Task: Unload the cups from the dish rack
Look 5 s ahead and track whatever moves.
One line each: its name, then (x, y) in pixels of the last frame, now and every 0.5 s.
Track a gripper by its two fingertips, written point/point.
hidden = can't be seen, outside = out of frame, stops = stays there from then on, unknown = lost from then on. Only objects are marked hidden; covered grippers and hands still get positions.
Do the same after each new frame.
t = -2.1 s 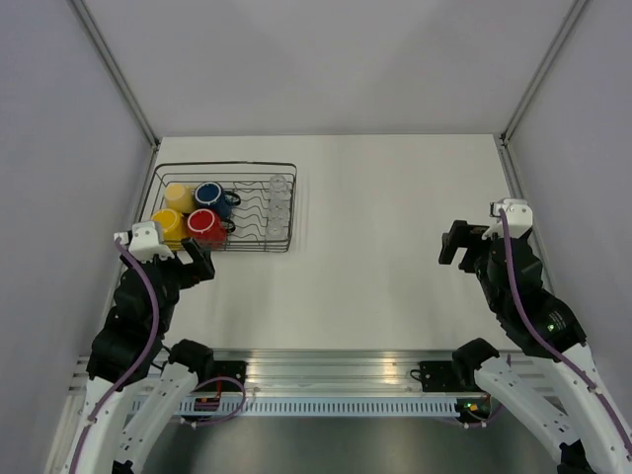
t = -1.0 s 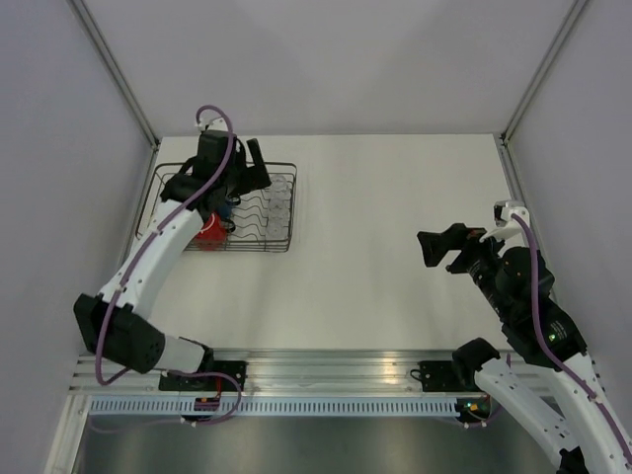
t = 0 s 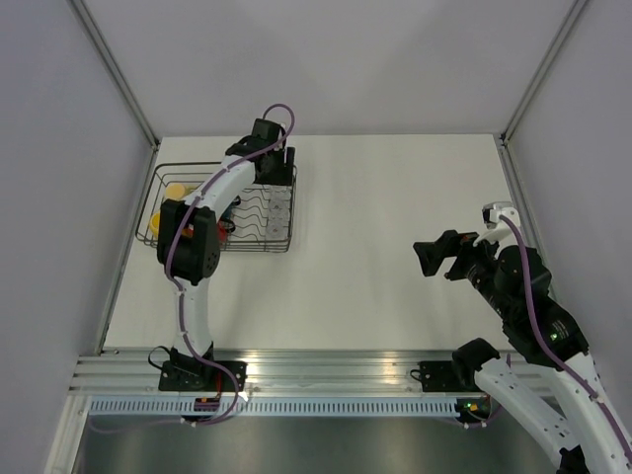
clear glass cup: (278, 186) (277, 180) (274, 171) (279, 165) (330, 187) (352, 219) (361, 225) (366, 217) (368, 204) (361, 199) (349, 205)
robot's left gripper: (266, 182)/(289, 184) (271, 186)/(287, 187) (270, 180)/(286, 181) (262, 153)/(280, 152) (319, 185)/(331, 183) (345, 219)/(350, 214) (356, 227)/(358, 220) (349, 230)/(356, 217) (247, 215)/(276, 204) (204, 237)/(240, 234) (201, 243)/(238, 242)
robot's right gripper: (415, 243)/(449, 239) (413, 243)/(447, 239) (413, 243)/(447, 238) (408, 238)/(440, 232) (374, 240)/(396, 232) (365, 238)/(373, 227) (365, 234)/(367, 231) (364, 231)/(364, 231) (363, 202)/(363, 202) (349, 200)/(349, 200) (343, 210)/(343, 210)

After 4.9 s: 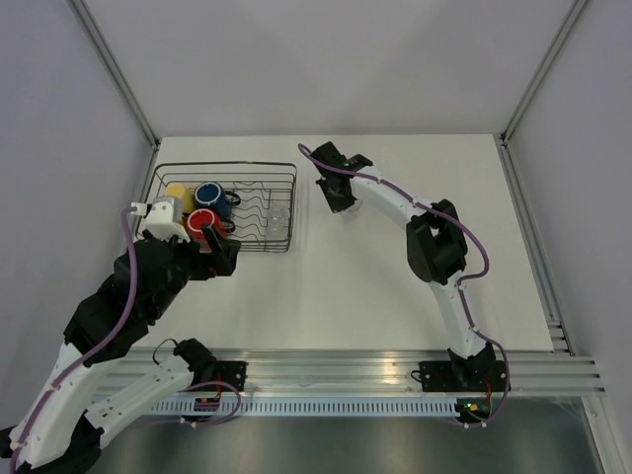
clear glass cup: (278, 210) (278, 210) (278, 210) hidden (278, 210) (278, 210) (278, 210) (278, 210) (277, 204) (267, 194) (291, 191)
robot's left gripper: (201, 243)/(238, 241) (205, 244)/(242, 242) (232, 237)/(270, 236) (251, 206)/(286, 203) (256, 203)/(286, 201) (265, 208)/(290, 207) (264, 214)/(287, 213) (269, 215)/(286, 215) (269, 204)/(286, 203) (260, 192)/(279, 191) (274, 191)/(291, 191)
robot's right gripper: (343, 209)/(343, 209) (340, 210)/(344, 208) (344, 192)/(354, 188) (373, 199)/(393, 194) (391, 217)/(410, 212) (391, 221)/(409, 215) (390, 222)/(408, 217) (390, 223)/(408, 217) (390, 223)/(408, 217) (384, 221)/(402, 215) (358, 231)/(379, 222)

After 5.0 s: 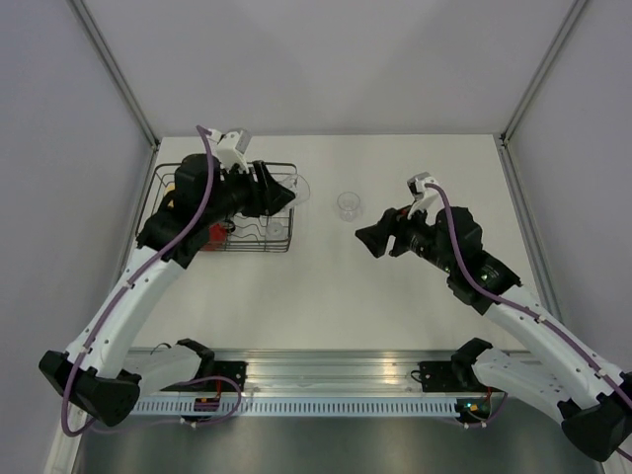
clear glass cup: (293, 191) (328, 230) (337, 240) (352, 235) (376, 210) (386, 203) (383, 202) (378, 206) stops
robot's left gripper: (277, 193)/(293, 194) (318, 225)/(322, 231) (335, 240)/(335, 248) (339, 236)/(342, 247) (279, 218)/(307, 217) (228, 224)/(263, 227) (214, 232)/(251, 237) (215, 238)/(252, 242) (213, 238)/(250, 241) (234, 228)/(271, 229) (246, 217)/(277, 214)
robot's right gripper: (356, 231)/(377, 222) (347, 248)/(354, 231) (348, 258)/(347, 250) (350, 258)/(350, 258) (370, 214)/(371, 214) (381, 200)/(382, 200) (375, 207)/(376, 207) (370, 210)/(371, 210) (369, 211)/(374, 209) (381, 186)/(394, 183) (385, 216)/(409, 208)

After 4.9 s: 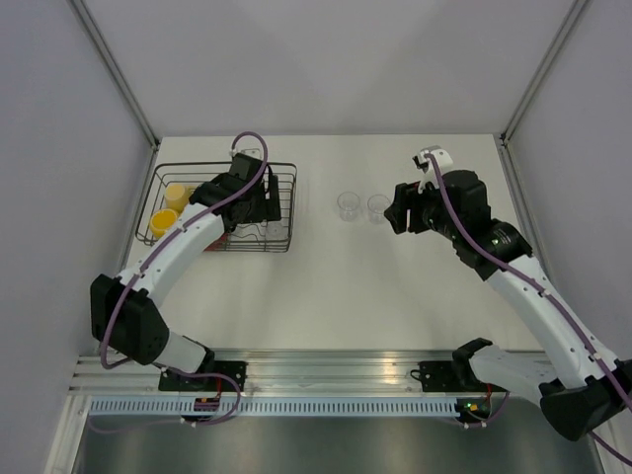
clear glass cup: (275, 231) (275, 231) (275, 231) (275, 231) (275, 229) (269, 210) (292, 204) (325, 223) (350, 236) (360, 229) (395, 213)
robot's left gripper: (243, 217)/(275, 214) (258, 221)/(285, 220) (265, 231)/(288, 232) (263, 234)/(285, 235) (266, 234)/(284, 235) (258, 210)/(278, 210) (279, 203)/(293, 204) (323, 215)/(326, 219) (349, 234)/(350, 238) (333, 225)/(347, 228) (250, 227)/(284, 226)
robot's right gripper: (386, 212)/(409, 205) (389, 226)/(413, 217) (390, 230)/(413, 221) (390, 231)/(413, 221) (391, 231)/(413, 222) (388, 230)/(416, 218) (364, 238)/(381, 223) (361, 245)/(362, 227) (356, 246)/(356, 241) (359, 241)/(359, 241) (392, 217)/(392, 217)

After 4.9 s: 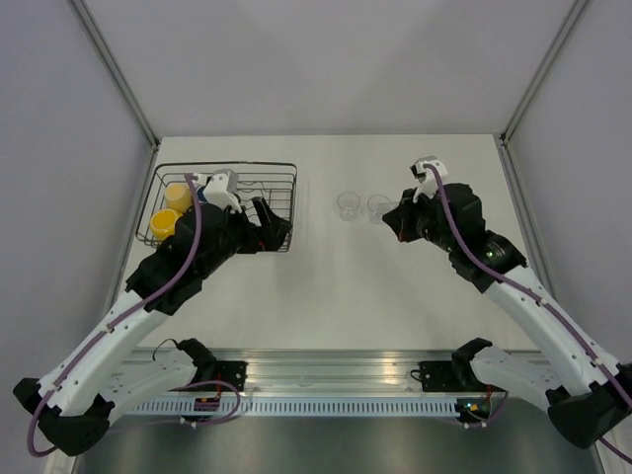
clear glass cup: (393, 213) (414, 210) (413, 208) (409, 210) (409, 210) (409, 210) (409, 210) hidden (409, 210) stops
robot's left gripper: (256, 224)/(289, 223) (222, 243)/(259, 248) (198, 254)/(236, 256) (200, 253)/(238, 254) (201, 253)/(239, 255) (200, 252)/(238, 253) (184, 241)/(221, 231) (182, 221)/(216, 205) (184, 225)/(213, 207) (185, 227)/(214, 210) (190, 234)/(218, 217)
robot's right gripper: (386, 216)/(386, 216) (410, 213)/(410, 213) (406, 208)/(406, 208) (401, 213)/(401, 213) (399, 212)/(401, 211) (400, 204)/(406, 203) (401, 180)/(435, 177) (380, 205)/(405, 203) (375, 215)/(398, 212) stops

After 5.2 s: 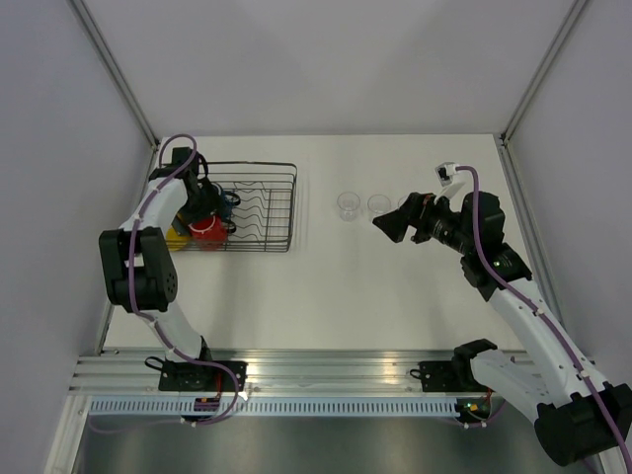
red mug with black handle: (208, 228) (210, 229) (210, 224) (211, 212) (237, 203) (295, 208) (315, 217) (326, 223) (340, 225) (347, 229) (355, 236)
robot's left gripper: (191, 235)/(219, 219) (193, 235)/(219, 220) (195, 231)/(221, 215) (189, 214)/(217, 198) (215, 195)/(241, 179) (285, 210)/(300, 194) (312, 218)/(317, 197) (324, 230)/(326, 207) (317, 219)/(321, 195) (237, 197)/(257, 177) (173, 216)/(211, 204)
robot's right gripper: (375, 219)/(398, 215) (375, 222)/(398, 217) (375, 222)/(398, 217) (374, 223)/(397, 218) (363, 230)/(376, 220) (342, 244)/(344, 225) (332, 243)/(334, 223) (326, 238)/(326, 238) (338, 241)/(338, 240) (341, 235)/(341, 235) (346, 246)/(346, 246)

